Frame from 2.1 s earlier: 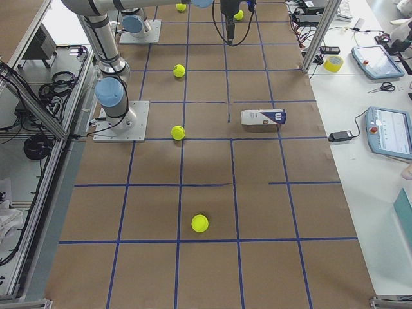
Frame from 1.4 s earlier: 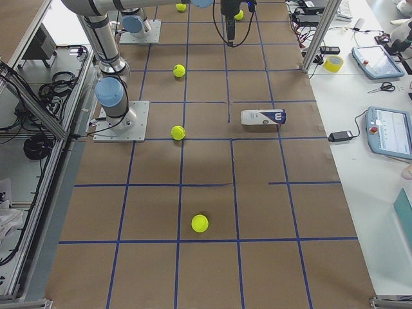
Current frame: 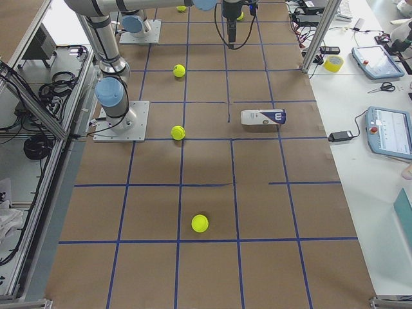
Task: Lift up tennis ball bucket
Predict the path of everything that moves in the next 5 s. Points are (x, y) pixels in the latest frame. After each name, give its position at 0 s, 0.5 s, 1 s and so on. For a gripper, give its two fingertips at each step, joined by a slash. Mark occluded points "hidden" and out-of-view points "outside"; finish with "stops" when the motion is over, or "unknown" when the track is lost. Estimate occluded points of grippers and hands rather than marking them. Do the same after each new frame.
white and blue tennis ball can: (263, 117) (263, 117) (263, 117) (263, 117) (263, 117) (264, 116) (264, 115) (265, 114) (260, 99) (254, 81) (249, 63)
robot's right gripper: (230, 37)/(231, 49) (236, 42)/(237, 55) (245, 60)/(246, 73) (261, 92)/(262, 105) (264, 107)/(267, 120) (262, 113)/(264, 126) (261, 115)/(263, 126) (262, 114)/(264, 123) (260, 98)/(264, 107) (250, 75)/(258, 81) (243, 62)/(253, 63)

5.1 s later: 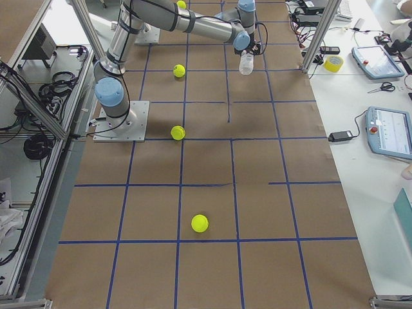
robot's left gripper: outside outside outside outside outside outside outside (231, 3)/(233, 8) (237, 16)/(240, 20) (241, 28)/(244, 30) (242, 37)/(245, 38)
robot's right gripper: (241, 60)/(251, 60) (239, 56)/(249, 53) (238, 57)/(249, 54) (236, 55)/(250, 51) (239, 49)/(254, 46) (242, 46)/(260, 46) (240, 42)/(255, 47) (237, 35)/(242, 45) (234, 30)/(235, 42) (225, 31)/(226, 43) (225, 31)/(226, 43)

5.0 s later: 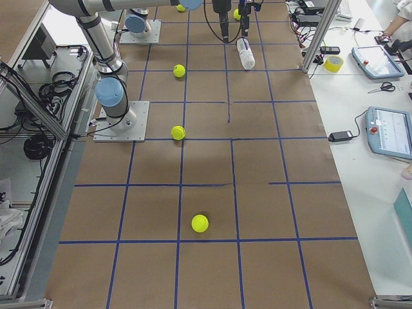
white and blue tennis ball can: (245, 54) (245, 54) (246, 56) (251, 47) (256, 35) (255, 32) (248, 35) (247, 37) (247, 39) stops
robot's left gripper: (242, 37)/(245, 38) (240, 41)/(243, 42) (241, 44)/(244, 44) (250, 37)/(251, 37) (260, 19)/(260, 19) (259, 18)/(259, 18) (251, 24)/(251, 24) (249, 27)/(249, 27) (250, 28)/(250, 28) (251, 23)/(249, 30) (247, 6)/(245, 15)

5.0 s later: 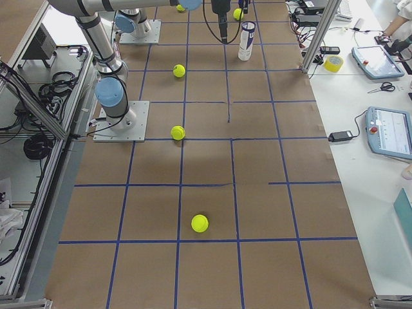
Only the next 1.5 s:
robot's left gripper: (247, 7)/(245, 16) outside outside outside

